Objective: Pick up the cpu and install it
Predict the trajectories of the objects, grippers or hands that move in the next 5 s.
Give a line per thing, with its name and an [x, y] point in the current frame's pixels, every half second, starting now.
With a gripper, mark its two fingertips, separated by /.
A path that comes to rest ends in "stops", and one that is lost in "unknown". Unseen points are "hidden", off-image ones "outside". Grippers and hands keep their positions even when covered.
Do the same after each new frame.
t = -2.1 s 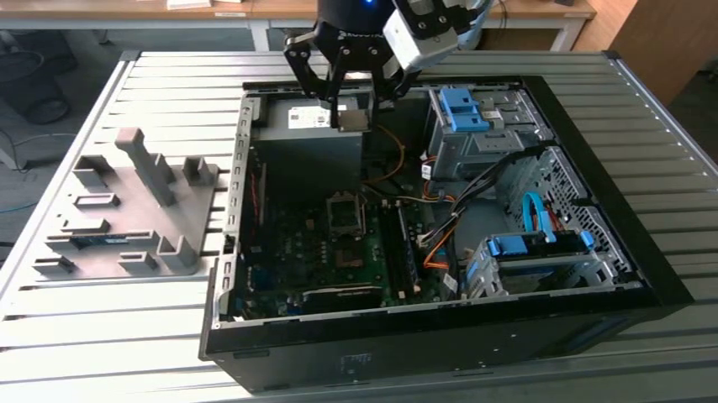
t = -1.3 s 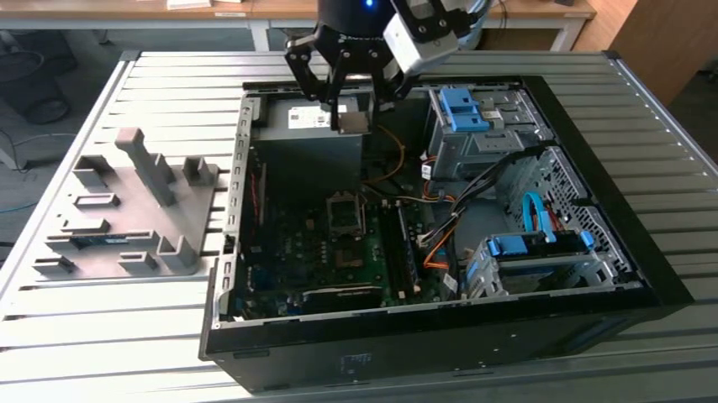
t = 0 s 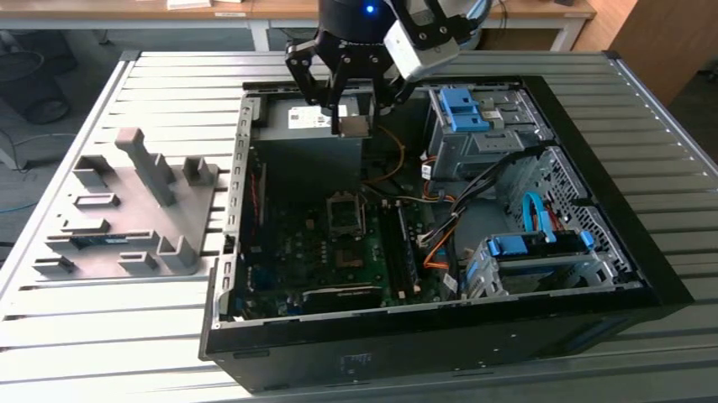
square silver CPU: [355, 127] [355, 131] [355, 137] [356, 143] [359, 149] [360, 153] [360, 156] [360, 159] [360, 162] stops
gripper: [372, 131]/[340, 133] [372, 135]/[340, 136] [373, 142]/[341, 143] [375, 148]/[343, 150] [377, 153]/[345, 154] [377, 157]/[346, 158] [378, 160]/[347, 161] [378, 162]/[347, 164] [378, 165]/[348, 167] stops

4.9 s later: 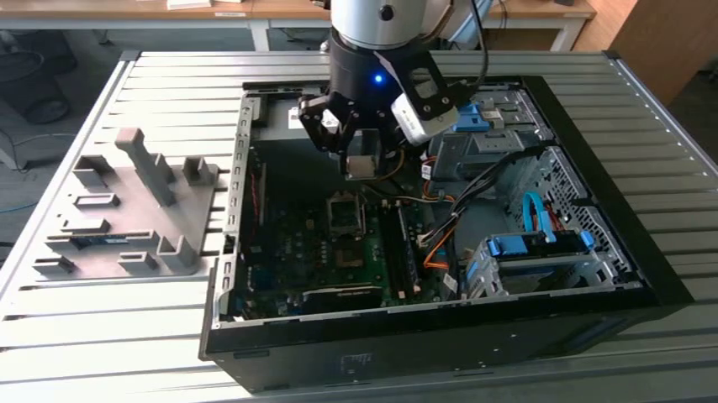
square silver CPU: [360, 167] [360, 169] [360, 171] [360, 174] [360, 175] [360, 177] [360, 179] [360, 181] [360, 183] stops
gripper: [378, 170]/[348, 172] [378, 172]/[348, 174] [378, 175]/[348, 176] [378, 176]/[348, 178] [378, 178]/[348, 180] [378, 180]/[348, 182] [378, 183]/[348, 184] [378, 185]/[348, 186] [378, 187]/[349, 188] stops

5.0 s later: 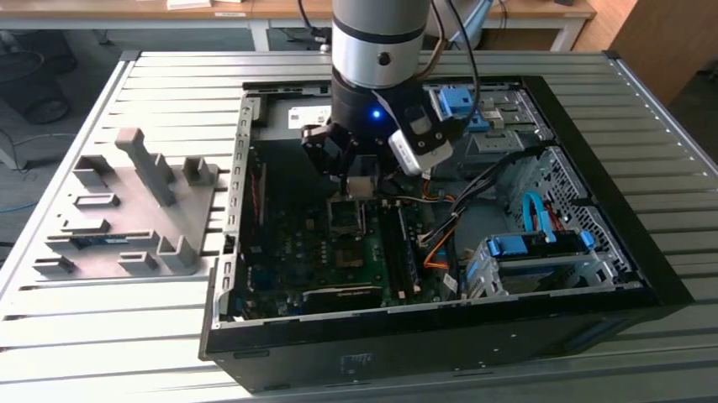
square silver CPU: [360, 187] [360, 188] [360, 190] [360, 193] [360, 197] [360, 203] [360, 207] [360, 210] stops
gripper: [377, 191]/[349, 192] [377, 192]/[349, 194] [377, 194]/[349, 196] [377, 196]/[349, 198] [377, 200]/[349, 201] [378, 205]/[349, 207] [378, 210]/[350, 212] [378, 214]/[350, 216] stops

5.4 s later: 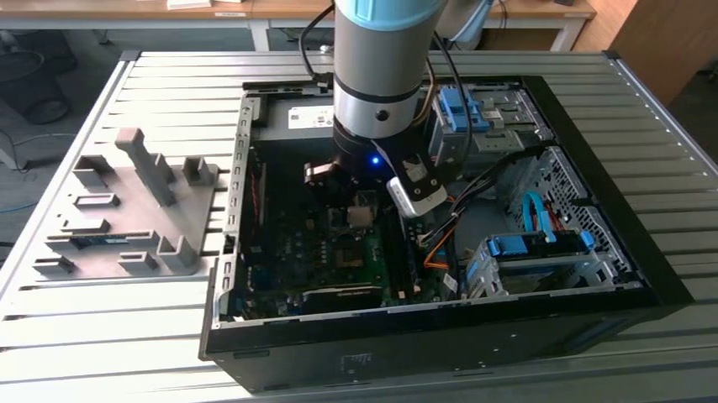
square silver CPU: [359, 216] [358, 217] [358, 218] [357, 219] [357, 221] [357, 221] [357, 223] [357, 225] stops

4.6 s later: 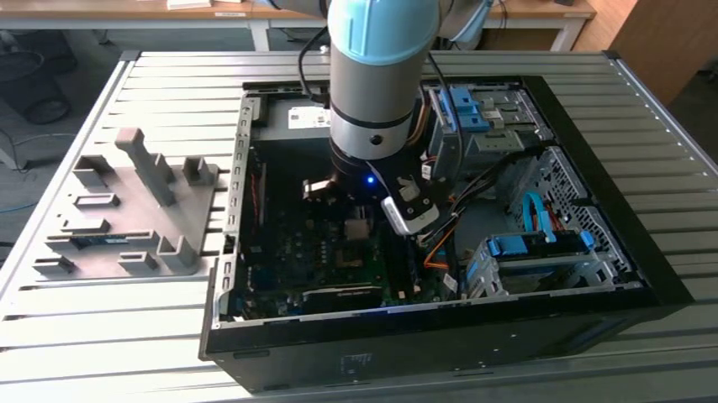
square silver CPU: [357, 229] [357, 231] [356, 233] [356, 234] [356, 235] [356, 236] [356, 237] [355, 239] [354, 241] stops
gripper: [374, 231]/[347, 233] [374, 233]/[347, 235] [374, 235]/[347, 237] [374, 237]/[347, 239] [374, 238]/[347, 240] [374, 239]/[347, 241] [374, 240]/[347, 242] [374, 241]/[347, 243] [373, 242]/[347, 244] stops

